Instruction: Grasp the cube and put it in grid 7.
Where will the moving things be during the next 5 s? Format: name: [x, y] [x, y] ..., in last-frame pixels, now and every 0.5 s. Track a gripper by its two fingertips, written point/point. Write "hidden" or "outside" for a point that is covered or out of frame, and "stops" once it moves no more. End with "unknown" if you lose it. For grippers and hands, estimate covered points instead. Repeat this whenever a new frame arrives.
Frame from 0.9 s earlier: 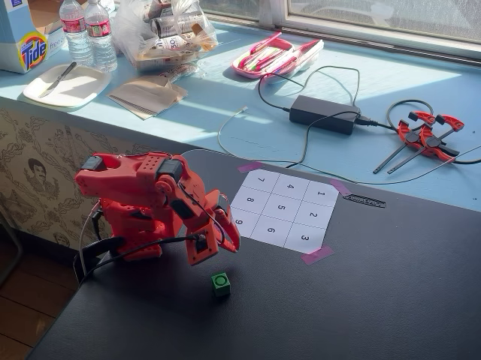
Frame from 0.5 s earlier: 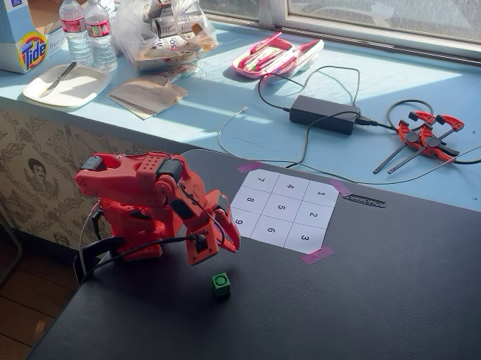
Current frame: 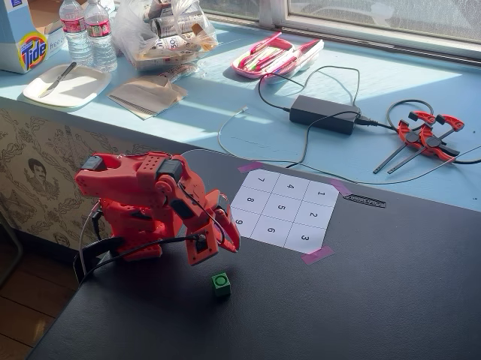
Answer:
green cube: [221, 284] [221, 284] [221, 284] [221, 284] [221, 284] [221, 284] [220, 284] [227, 263] [251, 182] [251, 150] [254, 162]
red robot gripper: [235, 252]/[238, 250] [236, 252]/[239, 250] [235, 250]/[240, 247] [229, 241]/[246, 234] [222, 250]/[248, 238] [215, 275]/[242, 261] [213, 282]/[234, 273] [221, 267]/[236, 259] [250, 191]/[258, 178] [251, 157]/[254, 146] [255, 169]/[257, 158]

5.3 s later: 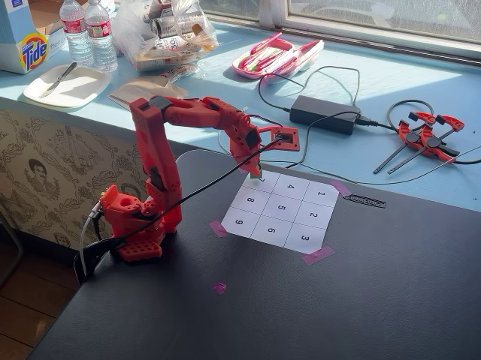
red robot gripper: [257, 176]/[259, 165] [261, 178]/[263, 168] [262, 171]/[266, 158] [262, 163]/[269, 148] [258, 166]/[266, 150] [238, 206]/[241, 202] [235, 242]/[238, 239] [243, 258]/[246, 255] [243, 260]/[246, 257] stops

